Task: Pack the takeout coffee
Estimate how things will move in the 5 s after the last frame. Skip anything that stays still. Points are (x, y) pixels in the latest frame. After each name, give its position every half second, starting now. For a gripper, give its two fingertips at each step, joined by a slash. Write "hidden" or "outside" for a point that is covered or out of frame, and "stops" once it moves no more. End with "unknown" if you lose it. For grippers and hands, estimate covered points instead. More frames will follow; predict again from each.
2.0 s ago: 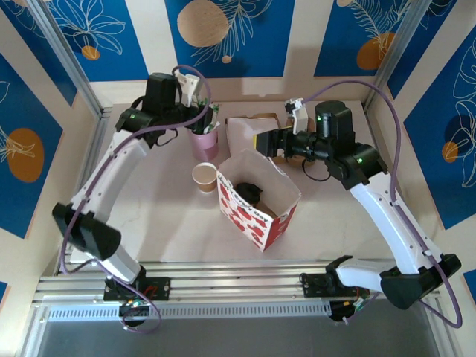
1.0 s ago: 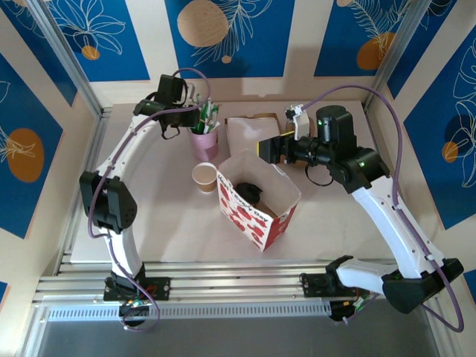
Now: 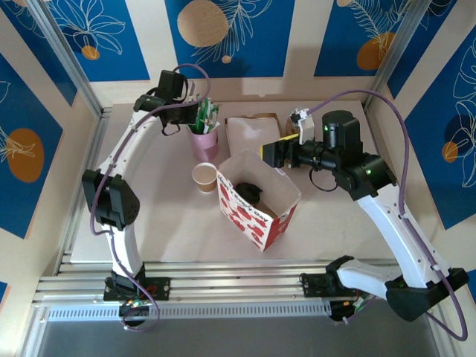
green wrapped straw: (195, 120) (173, 99) (181, 109) (216, 141) (251, 174) (254, 197) (254, 197) (254, 197) (255, 200) (256, 203) (257, 204)
robot's left gripper: (190, 115)/(190, 115) (172, 90)/(172, 90) (165, 110)/(165, 110) (215, 138)/(215, 138) (247, 162)/(247, 162) (232, 154)/(252, 166) (147, 154)/(179, 171) (123, 176)/(158, 183) (127, 176)/(161, 182) stops
robot's right gripper: (262, 148)/(280, 141) (268, 147)/(287, 142) (287, 135)/(307, 137) (292, 137)/(311, 141) (288, 136)/(306, 142) (266, 128)/(286, 131) (243, 139)/(263, 138) (241, 139)/(262, 136) (238, 144)/(258, 140) (235, 136)/(255, 132) (240, 112)/(262, 109)

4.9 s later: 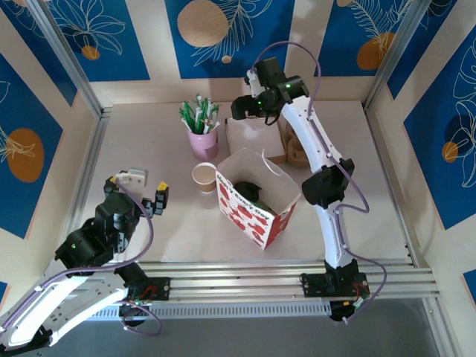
white paper napkin: (254, 138) (254, 138) (254, 138) (253, 139) (251, 139) (249, 140) (247, 118) (245, 96) (245, 88) (255, 136) (257, 137)
white wrapped straw: (209, 132) (209, 132) (209, 132) (209, 132) (209, 132) (209, 132) (212, 124) (216, 117) (220, 119) (224, 158) (225, 163)
robot's right gripper: (237, 114)/(259, 111) (252, 112)/(272, 111) (238, 133)/(256, 129) (237, 147)/(255, 142) (241, 149)/(254, 146) (245, 148)/(247, 148) (243, 136)/(243, 136) (244, 109)/(245, 109) (255, 81)/(255, 81) (268, 144)/(268, 143) (268, 148)/(268, 148)

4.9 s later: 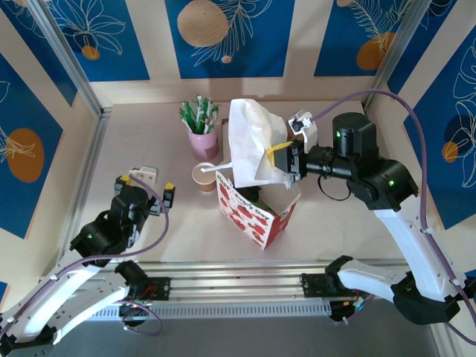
white paper napkin: (258, 144) (254, 106) (225, 80) (219, 66) (213, 52) (224, 74) (248, 128) (251, 156) (251, 165) (250, 173) (252, 179)
white wrapped straw: (226, 166) (221, 150) (217, 137) (211, 150) (205, 163) (202, 169) stops
robot's right gripper: (269, 152)/(269, 152) (267, 117)/(268, 117) (234, 90)/(234, 90) (219, 80)/(220, 80) (216, 54)/(216, 54) (216, 97)/(216, 96) (259, 139)/(260, 138) (261, 162)/(261, 162) (263, 182)/(264, 181) (260, 189)/(269, 185) (255, 166)/(258, 165)

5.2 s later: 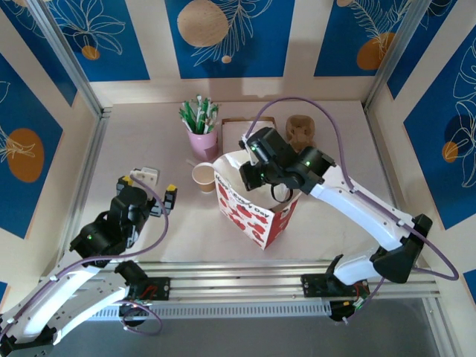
white paper napkin: (254, 181) (255, 184) (257, 180) (256, 181) (258, 186) (261, 191) stops
robot's left gripper: (137, 178)/(169, 185) (137, 178)/(169, 185) (137, 178)/(170, 185) (137, 178)/(170, 185) (137, 178)/(170, 185) (138, 178)/(170, 185) (138, 178)/(170, 185) (138, 178)/(170, 186) (135, 179)/(168, 180) (124, 184)/(153, 180) (127, 179)/(155, 174)
robot's right gripper: (245, 173)/(246, 172) (249, 189)/(251, 188) (259, 155)/(275, 150) (255, 158)/(268, 154) (248, 165)/(249, 165) (246, 184)/(246, 183) (236, 165)/(252, 158) (280, 150)/(307, 143) (313, 169)/(343, 171) (325, 168)/(351, 177) (309, 168)/(333, 171)

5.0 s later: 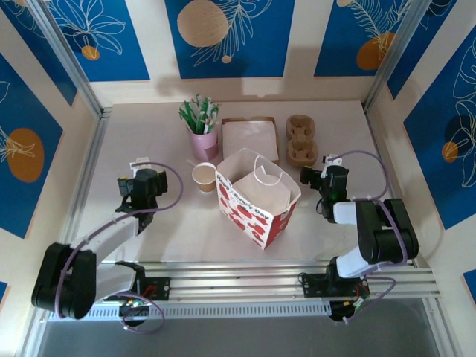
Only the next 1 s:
robot's left gripper: (128, 178)/(155, 174) (135, 174)/(161, 173) (138, 170)/(164, 170)

